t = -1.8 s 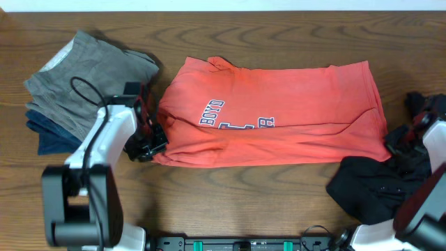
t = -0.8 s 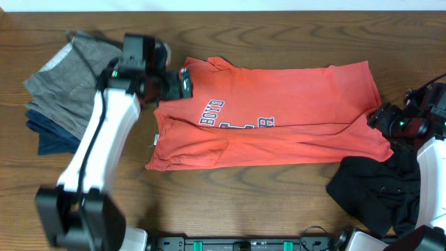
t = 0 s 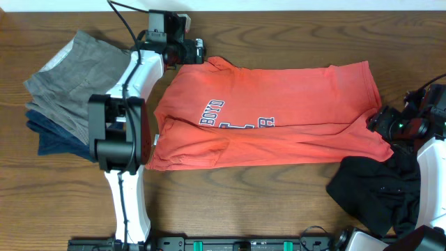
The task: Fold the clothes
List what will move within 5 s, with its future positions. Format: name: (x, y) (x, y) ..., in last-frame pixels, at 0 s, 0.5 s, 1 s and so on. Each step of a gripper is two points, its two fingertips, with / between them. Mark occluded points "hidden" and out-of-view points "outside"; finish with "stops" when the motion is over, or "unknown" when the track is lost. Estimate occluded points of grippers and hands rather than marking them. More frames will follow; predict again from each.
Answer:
red printed t-shirt: (269, 116) (269, 116) (269, 116) (269, 115) (269, 115) (269, 115) (269, 115) (269, 115) (269, 115) (268, 117) (266, 126)
robot's left gripper: (180, 51)/(205, 51) (192, 59)/(199, 59) (192, 63)/(193, 63) (185, 53)/(186, 53) (185, 65)/(185, 65) (181, 89)/(189, 87) (166, 81)/(185, 76) (159, 79)/(179, 72) (169, 66)/(177, 63) (185, 64)/(186, 64) (185, 73)/(185, 73)
robot's right gripper: (368, 119)/(388, 133) (368, 120)/(388, 134) (369, 124)/(387, 136) (367, 98)/(386, 109) (355, 65)/(373, 75) (355, 62)/(372, 72) (363, 71)/(363, 71) (364, 76)/(364, 76) (364, 77)/(364, 77) (370, 87)/(370, 87) (392, 96)/(392, 96)

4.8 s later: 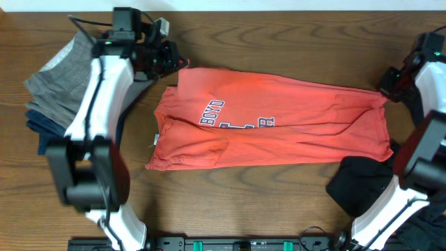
red printed t-shirt: (266, 121) (266, 134) (268, 137) stops
robot's left gripper: (186, 64)/(187, 63) (178, 90)/(179, 89) (164, 115)/(165, 115) (162, 127)/(163, 126) (168, 108)/(168, 108) (161, 119)/(180, 115) (165, 121)/(185, 116) (149, 120)/(168, 114) (173, 121)/(174, 121) (173, 142)/(173, 142) (166, 144)/(167, 143)
robot's right gripper: (388, 94)/(388, 94) (394, 108)/(394, 108) (404, 115)/(404, 115) (403, 118)/(403, 118) (403, 118)/(403, 118) (401, 120)/(401, 120) (398, 124)/(398, 124) (398, 123)/(398, 123) (398, 123)/(398, 123) (393, 136)/(396, 138) (401, 131)/(415, 137)

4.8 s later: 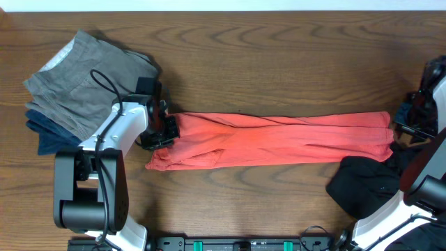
red printed t-shirt: (269, 140) (269, 140) (269, 140) (270, 138) (275, 133) (265, 134) (254, 136) (251, 137) (251, 137) (251, 137) (256, 135)
robot's left gripper: (172, 144)/(172, 144) (156, 136)/(173, 129) (155, 134)/(173, 127) (155, 133)/(173, 127) (155, 133)/(173, 126) (155, 134)/(173, 127) (155, 135)/(173, 128) (155, 136)/(173, 129) (152, 142)/(179, 132) (166, 149)/(191, 140) (192, 145)/(193, 145)
robot's right gripper: (403, 137)/(413, 141) (384, 126)/(403, 134) (374, 138)/(388, 143) (383, 127)/(383, 127) (382, 103)/(382, 103) (320, 104)/(320, 104) (293, 120)/(293, 120) (281, 125)/(294, 123) (285, 124)/(297, 123) (299, 122)/(312, 121) (305, 119)/(319, 119)

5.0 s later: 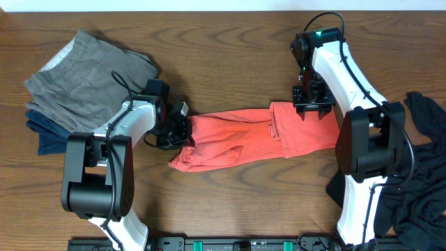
red printed t-shirt: (256, 135) (215, 121) (221, 123) (239, 128) (244, 128) stops
robot's left gripper: (192, 145)/(193, 145) (156, 114)/(157, 114) (214, 98)/(215, 98) (253, 126)/(254, 126) (245, 116)/(261, 120) (186, 74)/(204, 73) (196, 99)/(212, 96) (204, 113)/(220, 111) (199, 127)/(215, 125) (195, 120)/(213, 118) (203, 83)/(223, 81)
robot's right gripper: (305, 119)/(319, 119) (328, 118)/(343, 119) (332, 118)/(346, 119) (332, 118)/(346, 119) (326, 118)/(341, 119) (288, 101)/(297, 103) (239, 110)/(247, 108) (252, 144)/(260, 143) (287, 136)/(297, 136) (289, 130)/(299, 130) (262, 124)/(274, 124)

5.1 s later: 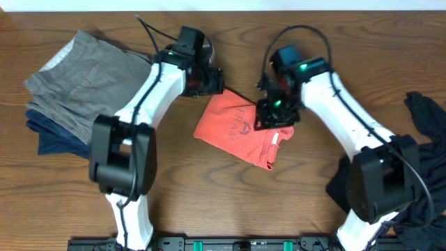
red printed t-shirt: (242, 128) (239, 133) (249, 132) (248, 132) (248, 132) (247, 132) (247, 132) (244, 130) (240, 126) (236, 123) (144, 61)
robot's left gripper: (206, 90)/(225, 88) (197, 118)/(217, 118) (197, 157)/(216, 155) (197, 104)/(218, 102) (194, 137)/(214, 135) (202, 172)/(217, 170) (194, 113)/(222, 107) (213, 110)/(236, 104) (235, 114)/(244, 112) (222, 99)/(223, 99) (127, 49)/(129, 48)
robot's right gripper: (255, 129)/(267, 128) (257, 151)/(270, 151) (280, 116)/(299, 115) (284, 118)/(302, 118) (264, 145)/(277, 145) (280, 118)/(303, 119) (292, 135)/(319, 135) (290, 137)/(317, 137) stops

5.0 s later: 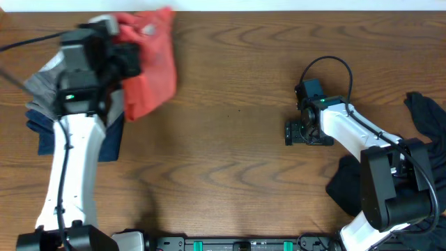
red printed t-shirt: (144, 61) (132, 69) (119, 77) (103, 86) (100, 81) stops
robot's left gripper: (127, 49)/(129, 48) (62, 66)/(69, 60) (51, 69)/(72, 49) (155, 90)/(184, 82) (158, 160)/(190, 154) (147, 150)/(182, 146) (128, 160)/(166, 159) stops
robot's right gripper: (290, 140)/(317, 141) (290, 141)/(317, 141) (290, 141)/(318, 142) (280, 138)/(310, 140) (288, 155)/(319, 162) (300, 135)/(336, 140) (312, 153)/(348, 158) (314, 158)/(350, 164) (319, 158)/(355, 164) (319, 144)/(356, 141) (316, 142)/(353, 138)

